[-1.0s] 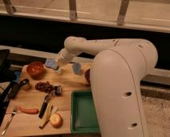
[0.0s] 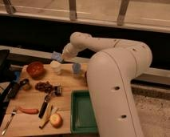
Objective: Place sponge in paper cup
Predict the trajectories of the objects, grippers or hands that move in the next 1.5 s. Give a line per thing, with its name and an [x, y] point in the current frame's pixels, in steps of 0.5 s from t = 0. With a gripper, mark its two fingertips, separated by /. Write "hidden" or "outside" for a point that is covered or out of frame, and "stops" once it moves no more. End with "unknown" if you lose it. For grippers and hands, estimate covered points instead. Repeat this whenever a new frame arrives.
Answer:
blue sponge: [57, 57] [54, 59] [53, 61] [54, 62]
robot's right gripper: [66, 58]/[67, 58] [61, 59]/[64, 60] [56, 59]/[67, 63] [57, 60]/[68, 64]

